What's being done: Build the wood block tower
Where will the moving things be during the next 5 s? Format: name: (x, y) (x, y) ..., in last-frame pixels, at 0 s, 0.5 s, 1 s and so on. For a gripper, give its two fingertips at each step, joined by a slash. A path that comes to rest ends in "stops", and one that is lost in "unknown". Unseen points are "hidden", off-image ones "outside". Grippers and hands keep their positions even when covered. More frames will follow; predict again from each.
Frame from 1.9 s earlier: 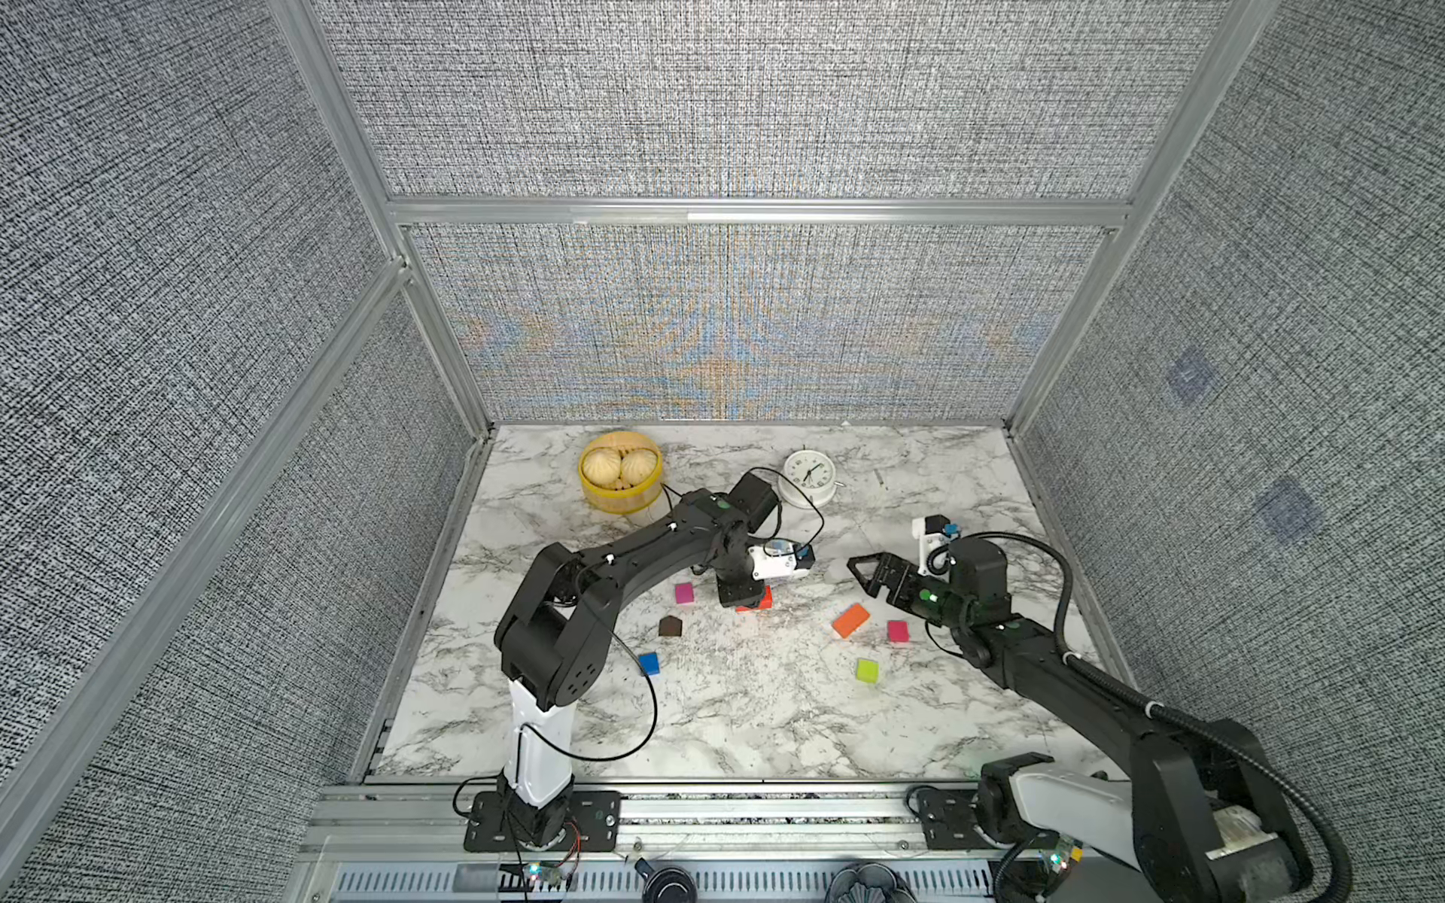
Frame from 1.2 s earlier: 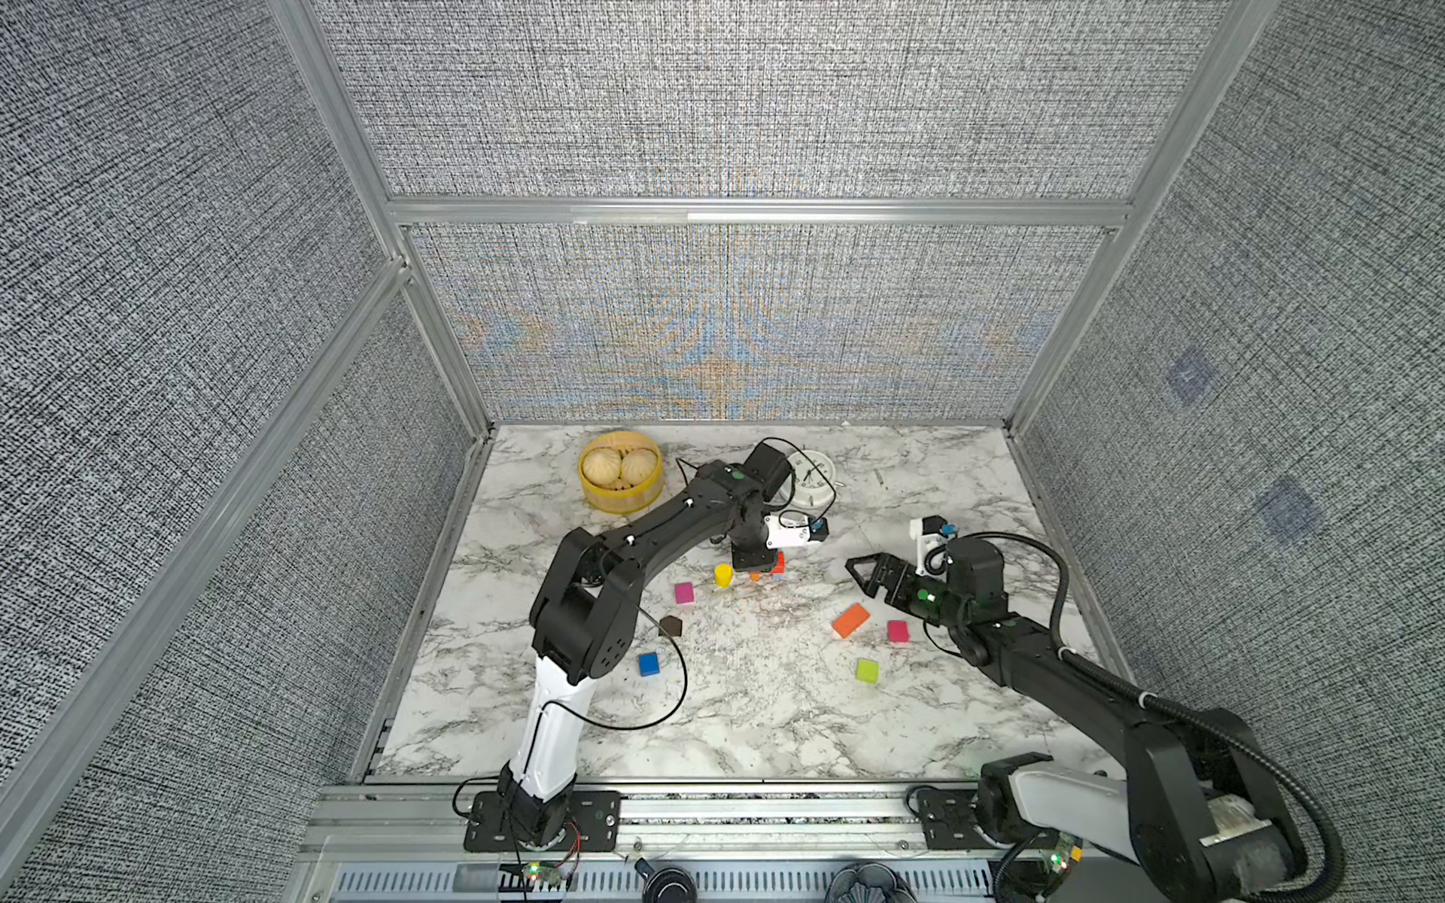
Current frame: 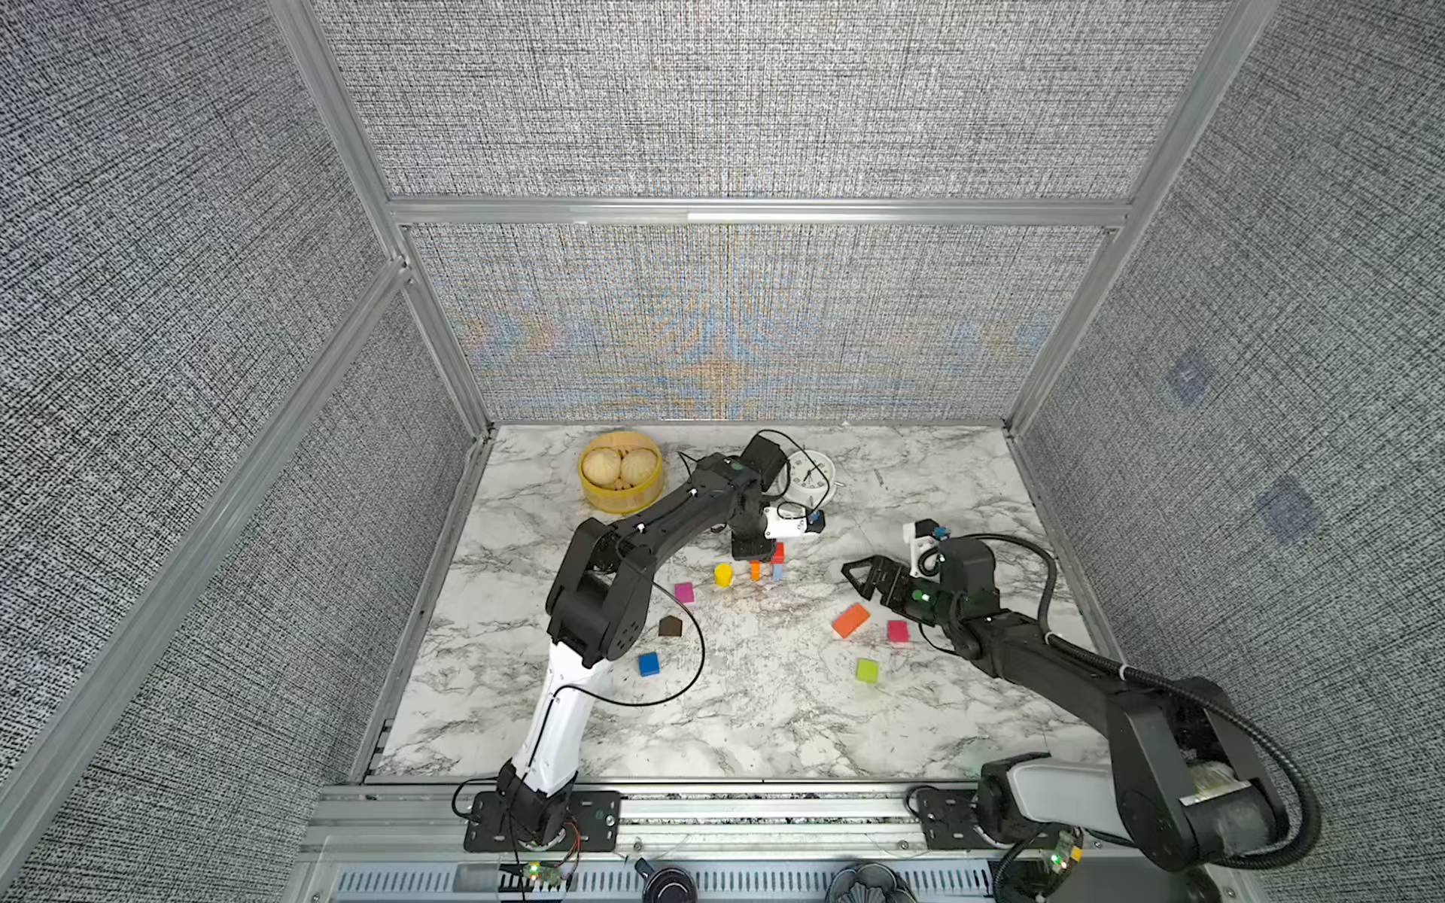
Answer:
robot's left gripper: (768, 544)/(768, 558) (767, 545)/(768, 559) (767, 537)/(768, 567) (763, 518)/(767, 563) (736, 505)/(752, 562) (685, 500)/(737, 529) (643, 553)/(699, 556) stops
robot's right gripper: (844, 568)/(877, 586) (844, 567)/(876, 583) (843, 566)/(876, 583) (843, 563)/(876, 579) (844, 565)/(883, 577) (838, 592)/(882, 589) (831, 616)/(875, 600) (834, 628)/(875, 606) (838, 623)/(873, 602) (836, 630)/(869, 609) (839, 634)/(865, 616)

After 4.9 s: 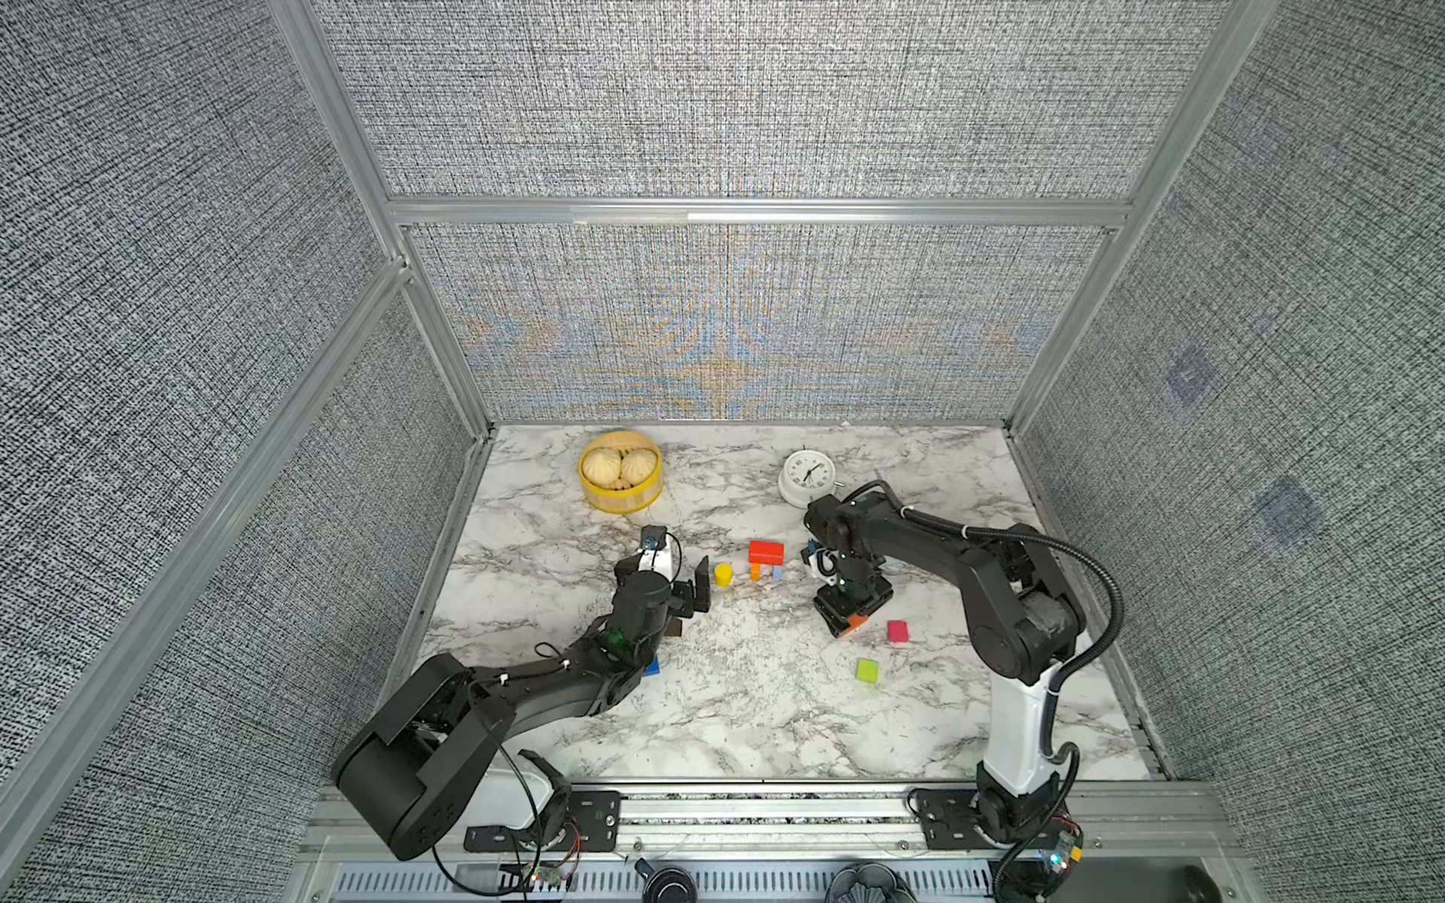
orange rectangular block: (851, 616) (851, 614) (838, 587) (808, 558) (781, 546) (777, 544) (773, 544) stops
robot's left gripper: (650, 554)/(705, 560) (650, 552)/(705, 558) (636, 550)/(692, 547) (625, 554)/(681, 545) (617, 541)/(673, 528) stops
robot's right gripper: (837, 635)/(866, 616) (837, 629)/(862, 613) (819, 599)/(849, 588) (788, 563)/(820, 559) (765, 549)/(797, 546) (760, 548)/(791, 546) stops

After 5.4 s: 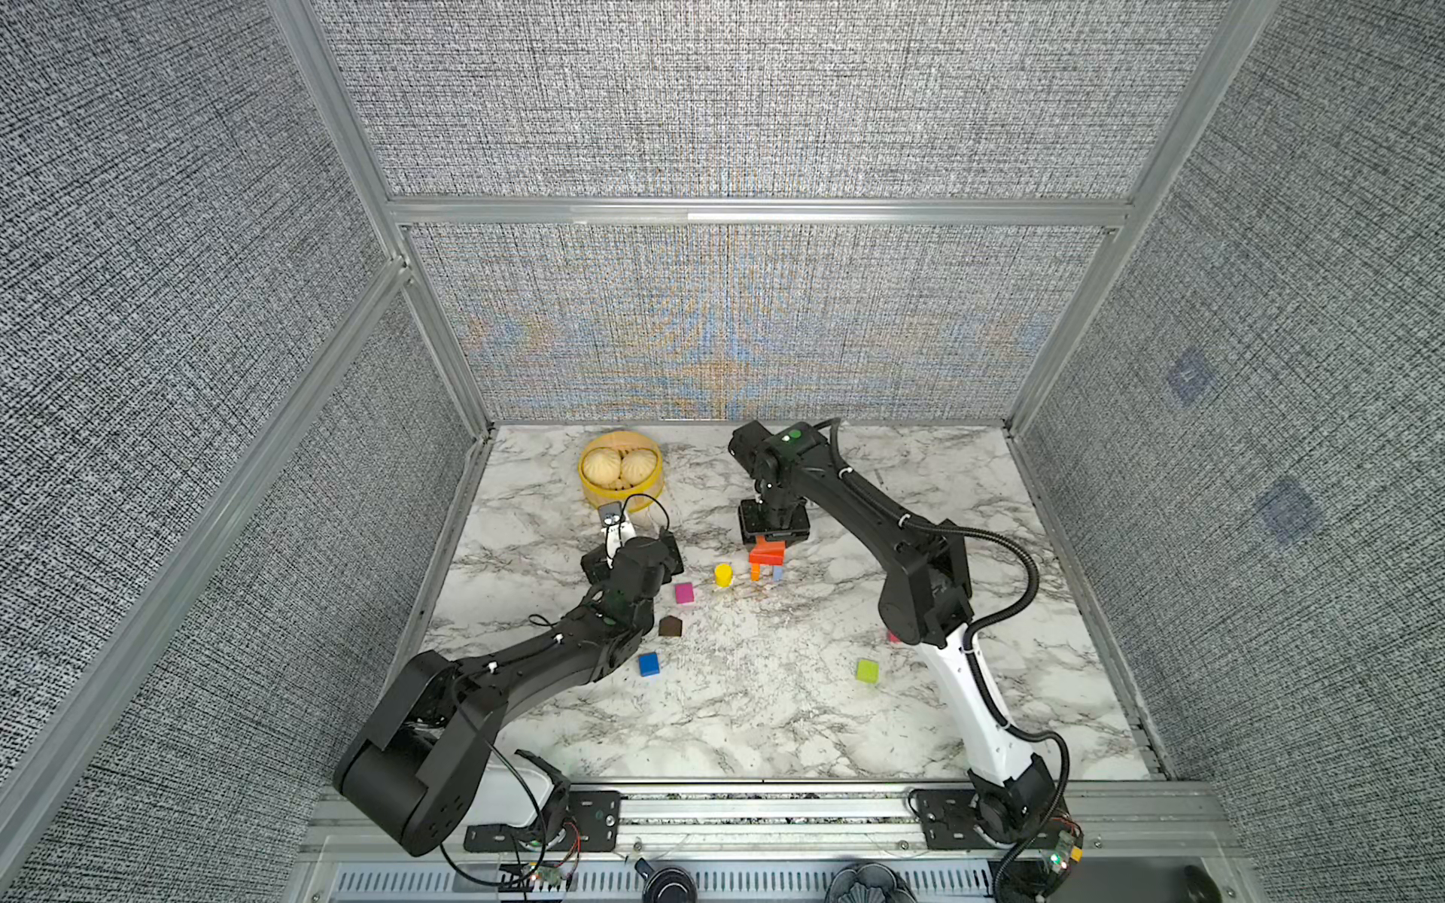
pinkish-red cube: (896, 630) (896, 630) (896, 630) (896, 630) (896, 630) (896, 630) (896, 630) (893, 630) (880, 604) (847, 565) (813, 547)
robot's left gripper: (606, 546)/(661, 531) (608, 546)/(663, 531) (605, 541)/(661, 525) (611, 558)/(669, 546) (622, 586)/(682, 579) (636, 587)/(694, 581) (652, 574)/(709, 570) (661, 567)/(717, 563) (655, 563)/(712, 559) (642, 547)/(698, 541) (635, 540)/(689, 531)
robot's right gripper: (751, 547)/(785, 544) (749, 549)/(787, 545) (746, 542)/(799, 531) (816, 561)/(867, 550) (879, 620)/(926, 624) (887, 627)/(915, 631) (882, 626)/(907, 628) (884, 625)/(901, 626) (873, 603)/(890, 603) (838, 553)/(854, 552) (800, 534)/(816, 532)

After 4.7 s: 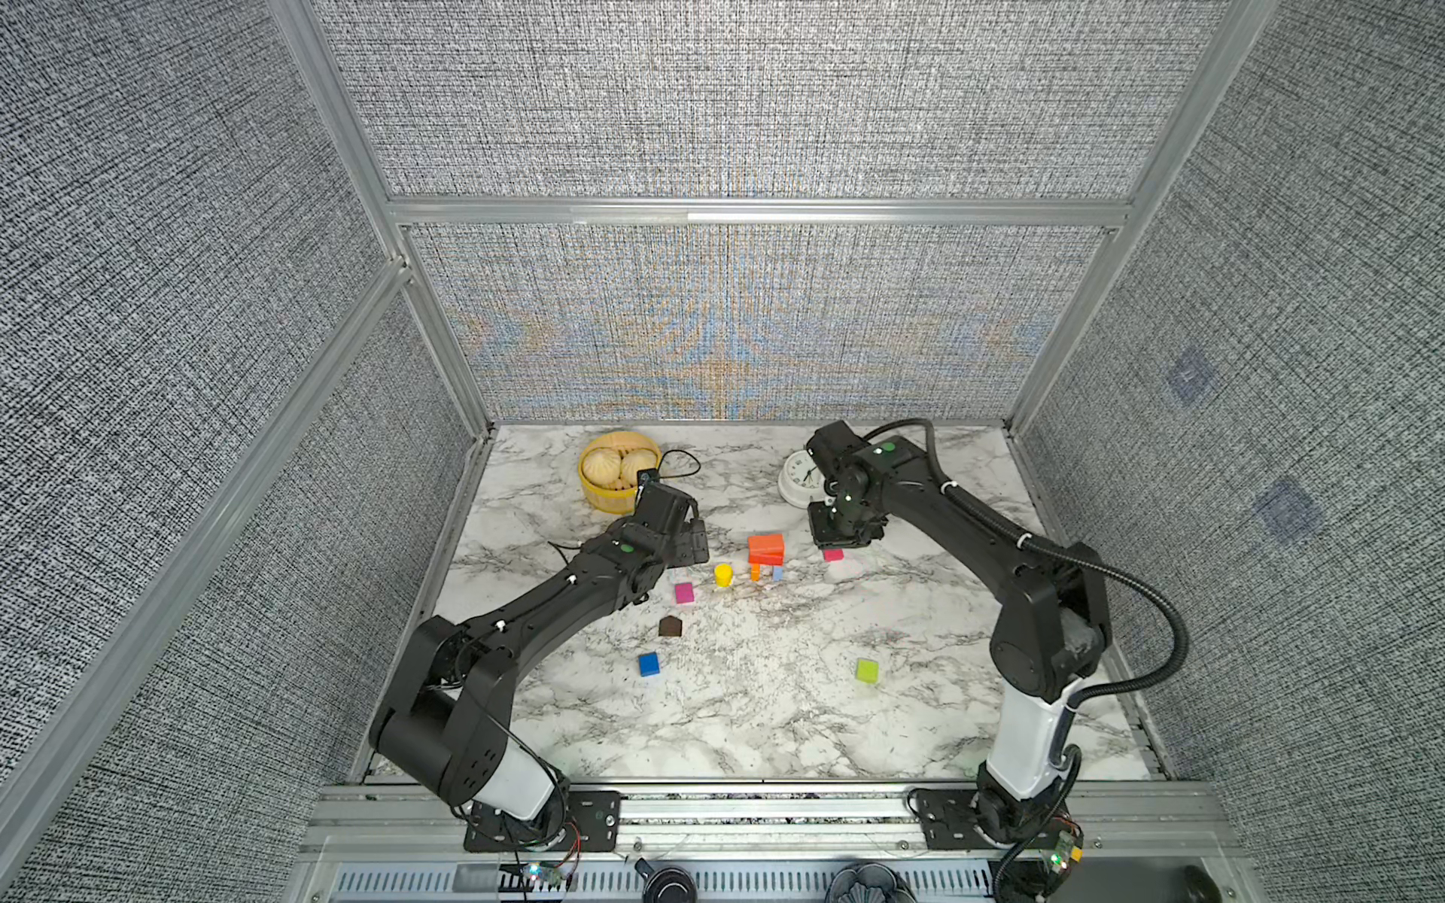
pinkish-red cube: (831, 551) (802, 544) (772, 537) (759, 540) stops
robot's right gripper: (823, 544)/(840, 543) (787, 530)/(803, 528) (764, 525)/(780, 523) (751, 528)/(767, 526) (750, 532)/(766, 529) (751, 533)/(767, 530) (749, 533)/(769, 530) (750, 534)/(767, 531) (747, 534)/(771, 531) (758, 527)/(783, 523) (789, 561)/(814, 555)

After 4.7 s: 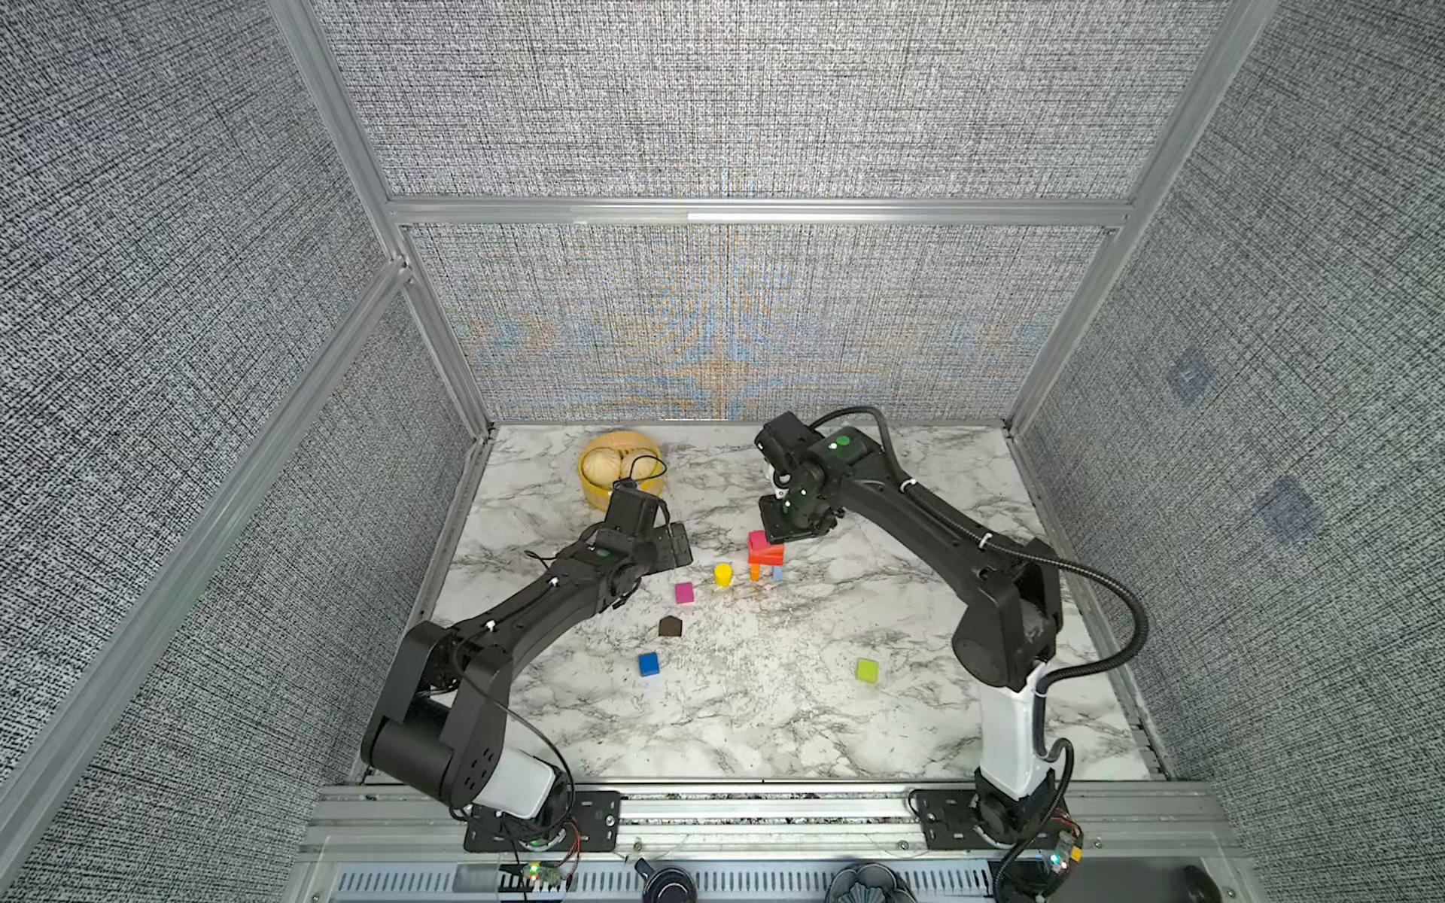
lime green cube: (867, 670) (867, 670) (867, 671) (869, 672) (871, 673) (867, 671) (853, 652) (832, 615) (813, 578) (799, 548) (788, 540)
robot's left gripper: (631, 553)/(684, 540) (657, 571)/(712, 566) (670, 590)/(726, 592) (669, 591)/(725, 593) (668, 592)/(725, 594) (667, 591)/(723, 594) (667, 588)/(724, 591) (675, 575)/(732, 579) (674, 552)/(730, 554) (663, 537)/(718, 536) (658, 538)/(712, 535)
robot's right gripper: (769, 538)/(795, 533) (808, 583)/(833, 577) (837, 635)/(869, 630) (855, 662)/(884, 660) (854, 668)/(881, 667) (853, 670)/(873, 668) (843, 653)/(860, 652) (822, 610)/(838, 608) (803, 571)/(819, 568) (789, 541)/(804, 539) (776, 528)/(790, 526)

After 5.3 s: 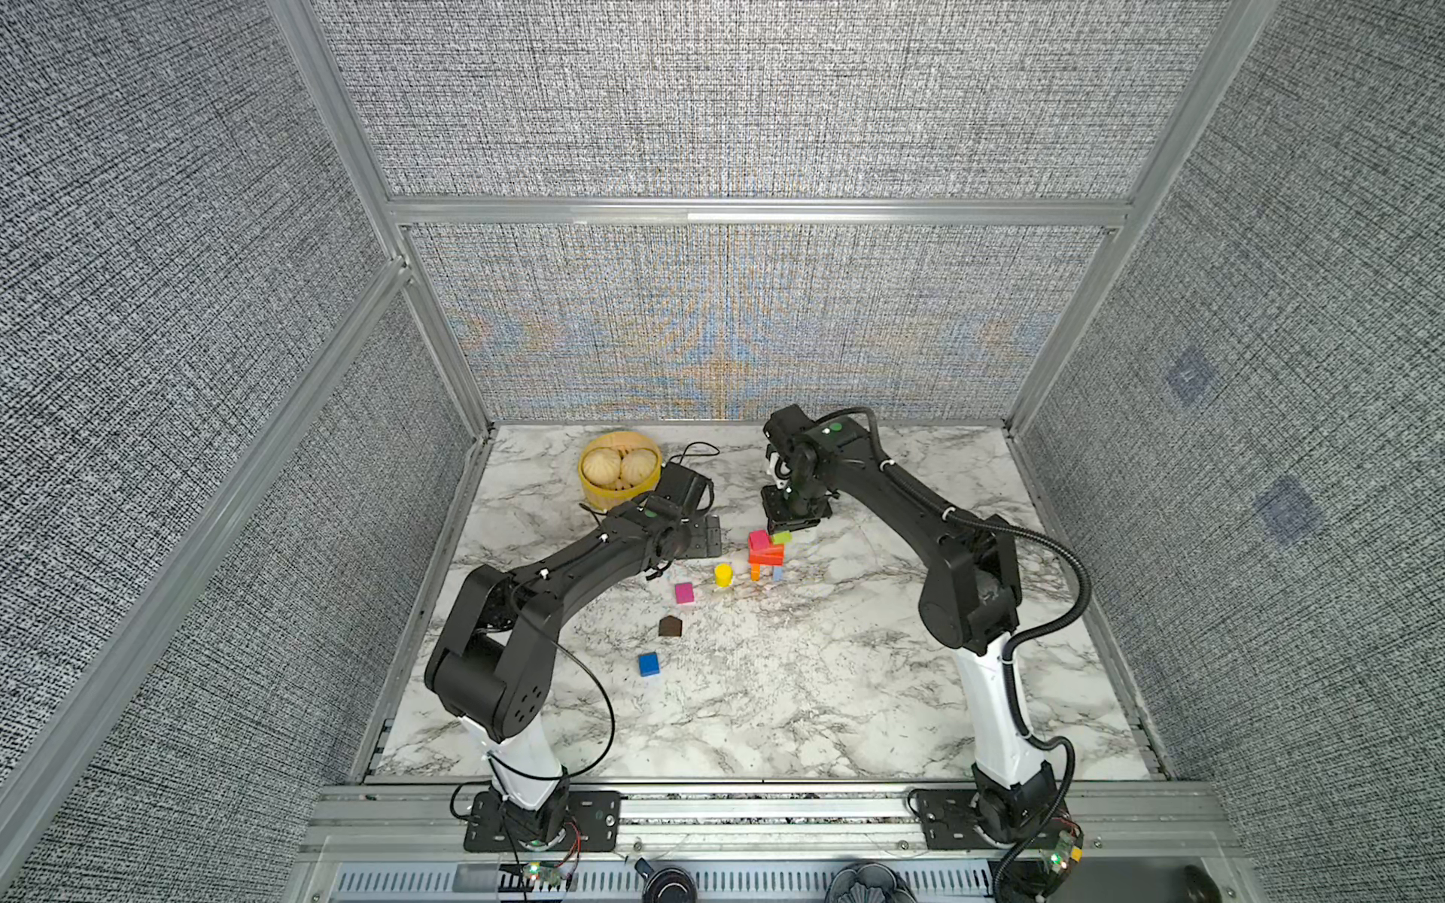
robot's left gripper: (657, 540)/(711, 538) (656, 542)/(709, 539) (655, 542)/(708, 538) (652, 544)/(706, 540) (647, 556)/(692, 552) (650, 571)/(696, 569) (659, 577)/(698, 575) (662, 585)/(696, 582) (668, 593)/(692, 590) (673, 582)/(690, 580) (693, 539)/(710, 537)
robot's right gripper: (772, 530)/(787, 528) (770, 531)/(785, 530) (767, 532)/(784, 530) (766, 529)/(787, 527) (783, 522)/(807, 521) (813, 530)/(853, 530) (834, 544)/(881, 548) stops

